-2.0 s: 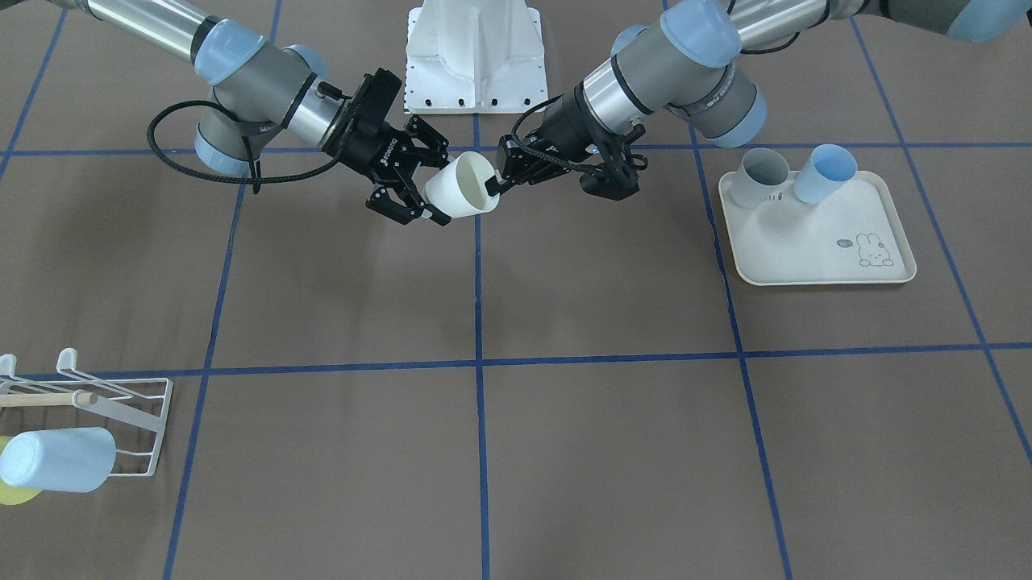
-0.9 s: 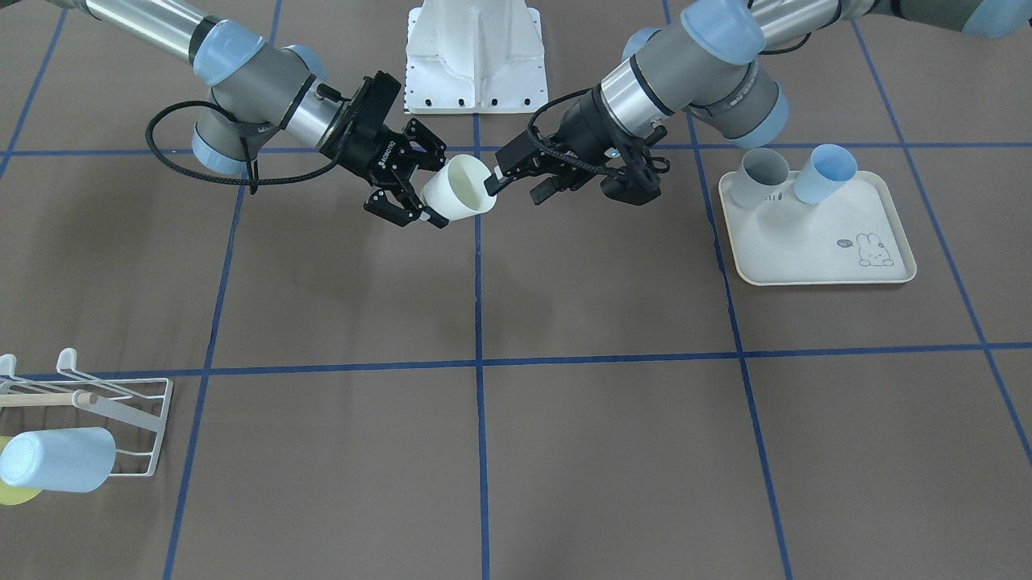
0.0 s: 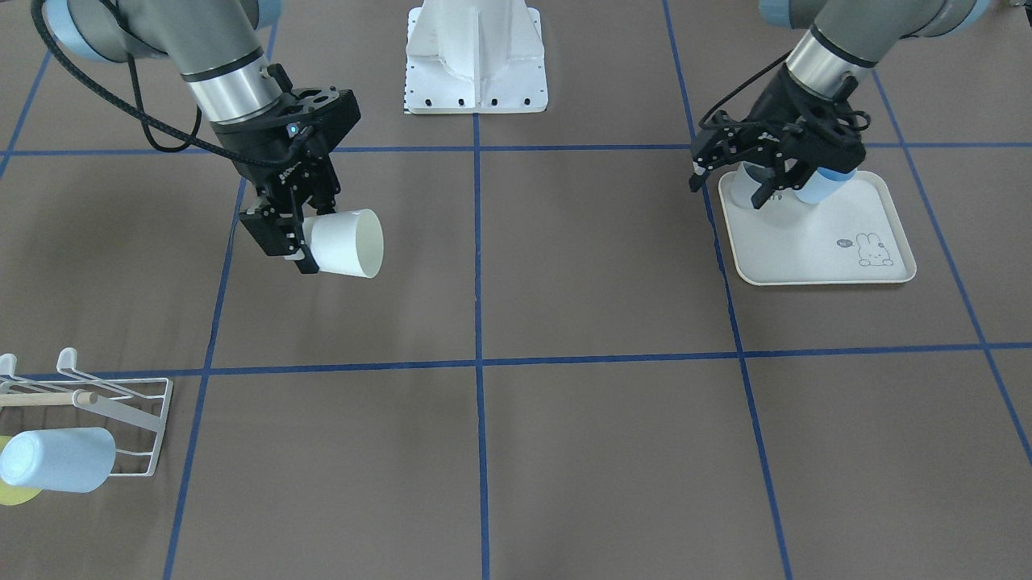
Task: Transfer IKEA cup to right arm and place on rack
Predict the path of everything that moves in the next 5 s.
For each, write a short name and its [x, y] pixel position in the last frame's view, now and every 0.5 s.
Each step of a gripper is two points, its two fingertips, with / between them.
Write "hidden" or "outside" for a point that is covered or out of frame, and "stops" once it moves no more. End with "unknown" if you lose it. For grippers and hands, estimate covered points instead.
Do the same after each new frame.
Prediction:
white cup: [343, 243] [194, 239] [33, 230] [5, 245] [2, 284] [2, 321] hidden hidden hidden [2, 340] [3, 344]
robot's left gripper: [752, 205]/[694, 189] [837, 214]/[777, 193] [845, 217]/[785, 197] stops
robot's right gripper: [339, 237]/[317, 269] [179, 234]/[165, 267] outside outside outside outside outside outside outside outside outside

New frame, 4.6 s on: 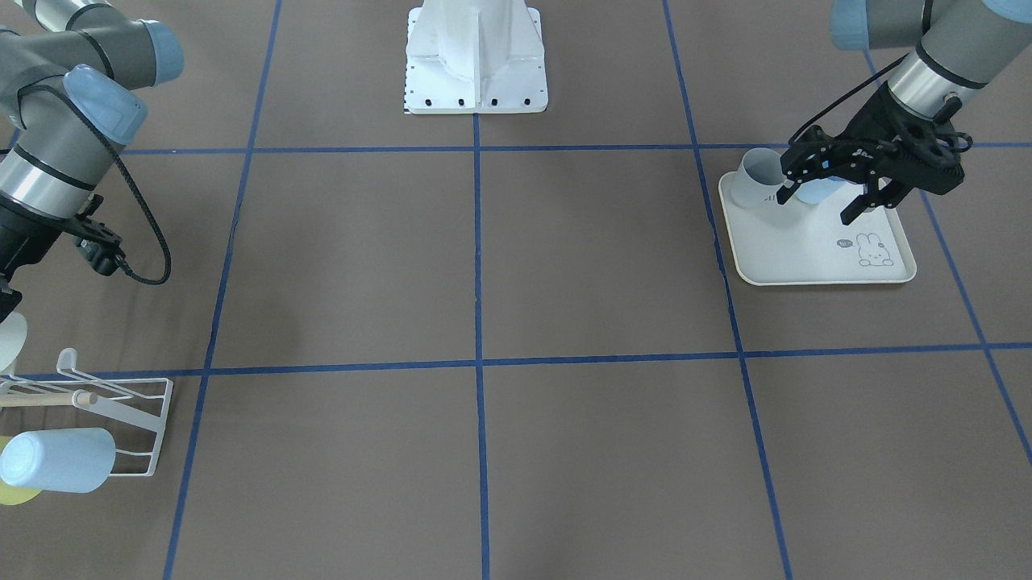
white cup: [2, 340] [3, 345] [4, 350] [6, 355] [8, 361] [18, 369] [29, 376] stops
robot's left gripper: [840, 220]/[781, 201] [841, 221]/[782, 202] [841, 221]/[782, 202] [841, 221]/[781, 202] [841, 221]/[781, 202] [841, 221]/[781, 201] [841, 221]/[782, 202] [842, 221]/[783, 201] [869, 222]/[808, 203] [906, 220]/[845, 204] [905, 204]/[848, 190]
robot's right gripper: outside outside outside outside outside outside outside outside/[23, 373] [124, 317]/[104, 351] [260, 284]/[207, 319] [341, 251]/[282, 285]

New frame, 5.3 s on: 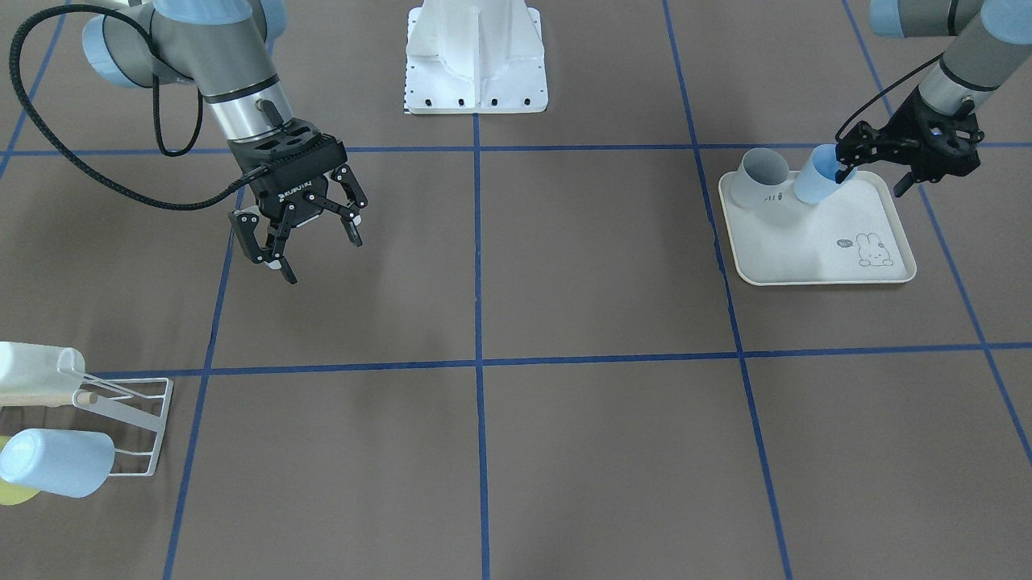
light blue cup: [824, 174] [824, 174] [824, 174] [824, 174] [829, 173] [843, 173] [857, 174] [814, 169] [746, 162] [675, 159] [601, 161]
robot's left gripper: [894, 194]/[840, 180] [885, 183]/[833, 169] [872, 173]/[840, 163] [859, 172]/[848, 168] [857, 175]/[848, 173] [852, 174]/[851, 173] [880, 173]/[879, 172] [915, 180]/[914, 180] [838, 177]/[837, 176] [677, 151]/[677, 150] [568, 161]/[567, 160]
robot's right gripper: [354, 245]/[296, 279] [358, 244]/[301, 277] [360, 242]/[305, 275] [362, 241]/[306, 275] [362, 241]/[307, 274] [366, 241]/[311, 275] [403, 242]/[353, 279] [447, 235]/[405, 279] [477, 207]/[441, 255] [491, 187]/[463, 234] [499, 171]/[477, 218]

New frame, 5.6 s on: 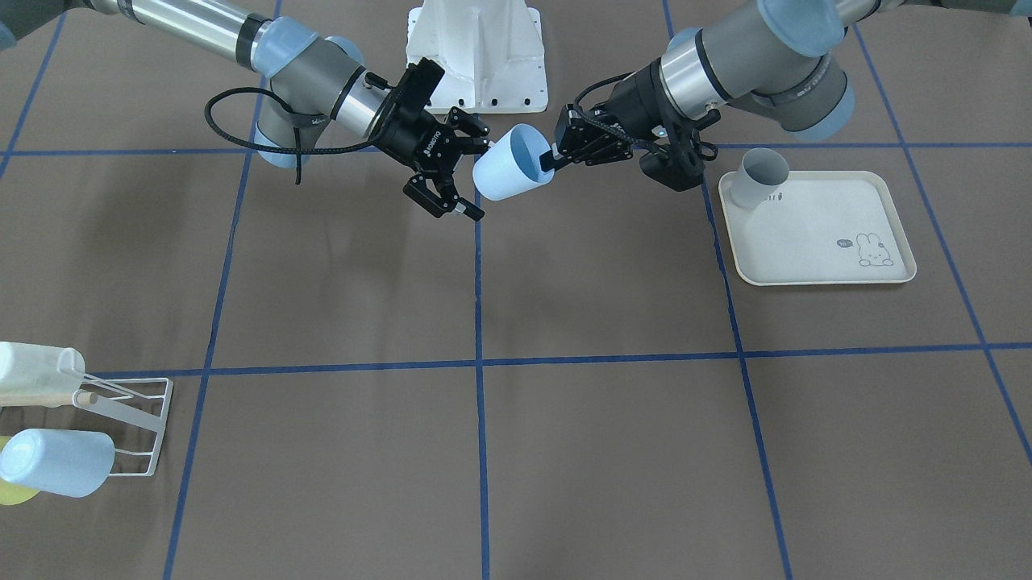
light blue cup: [513, 163] [509, 163] [506, 163] [506, 161] [506, 161] [492, 177] [439, 224] [356, 256] [251, 270] [152, 286] [52, 301]
robot's left gripper: [545, 166]/[544, 166] [537, 165]/[536, 164] [535, 166]/[534, 166] [535, 166]/[534, 166] [546, 169]/[526, 161] [590, 185]/[548, 169] [682, 225]/[636, 208] [838, 236]/[785, 216] [915, 234]/[857, 213] stops
robot's right gripper: [503, 167]/[481, 214] [504, 166]/[481, 213] [505, 165]/[483, 211] [509, 168]/[494, 202] [510, 167]/[495, 200] [498, 183]/[482, 215] [445, 248]/[428, 276] [342, 262]/[330, 288] [175, 285]/[181, 311] [9, 299]/[37, 330] outside/[11, 324]

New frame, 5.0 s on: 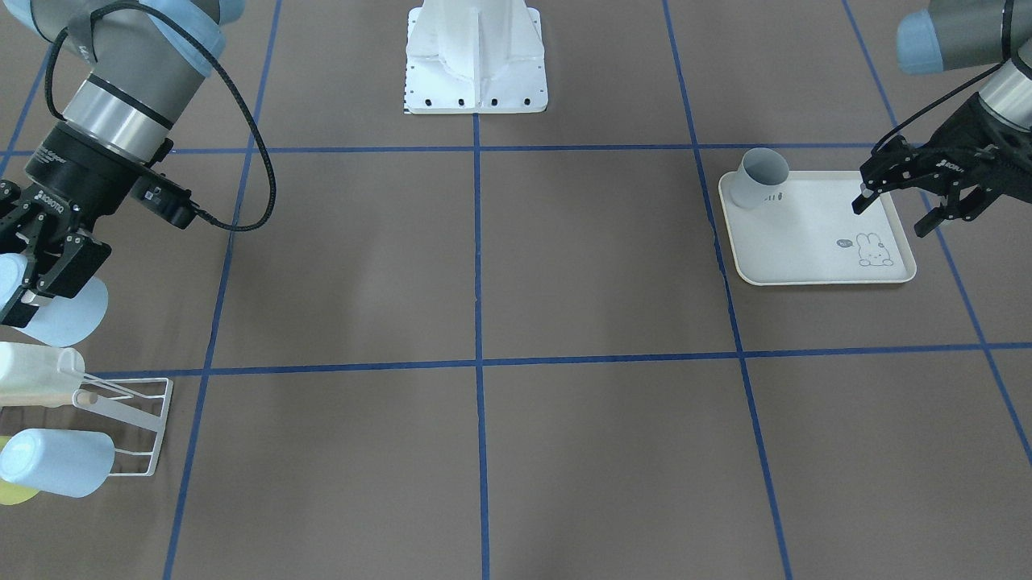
light blue cup: [48, 301] [54, 308] [55, 322] [52, 335] [52, 344] [57, 352] [61, 360] [91, 368] stops
robot's left gripper: [915, 232]/[857, 211] [914, 233]/[856, 211] [914, 233]/[855, 212] [913, 233]/[855, 212] [913, 233]/[855, 212] [913, 233]/[854, 212] [913, 233]/[854, 212] [913, 233]/[854, 212] [913, 234]/[854, 213] [908, 234]/[850, 216] [863, 223]/[806, 206]
robot's right gripper: outside/[13, 324] outside/[22, 326] [3, 318]/[33, 344] outside/[30, 357] outside/[18, 364] outside/[28, 382] [10, 359]/[41, 385] [11, 354]/[49, 385] [30, 349]/[74, 383] [121, 345]/[125, 376] [245, 305]/[199, 339]

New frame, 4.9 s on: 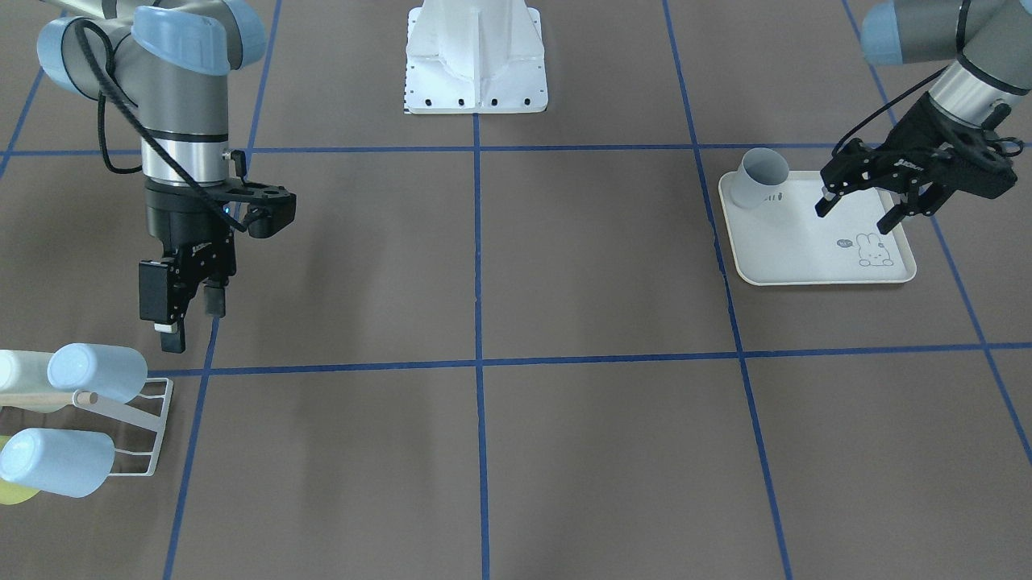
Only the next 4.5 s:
grey cup: [758, 177] [758, 177] [757, 177] [756, 177] [754, 177] [751, 174] [747, 168] [742, 161] [694, 154] [642, 150]
robot's left gripper: [876, 229]/[818, 212] [837, 209]/[781, 193] [824, 191]/[771, 177] [812, 179]/[762, 165] [791, 176]/[772, 171] [781, 175]/[780, 175] [797, 176]/[796, 175] [804, 155]/[803, 155] [722, 156]/[721, 155] [615, 139]/[614, 139]
robot's right gripper: [217, 316]/[180, 348] [306, 276]/[245, 312] [342, 249]/[285, 287] [346, 247]/[290, 285] [345, 247]/[290, 285] [347, 246]/[292, 284] [361, 238]/[308, 277] [404, 216]/[361, 262] [439, 192]/[408, 241] [455, 160]/[429, 212]

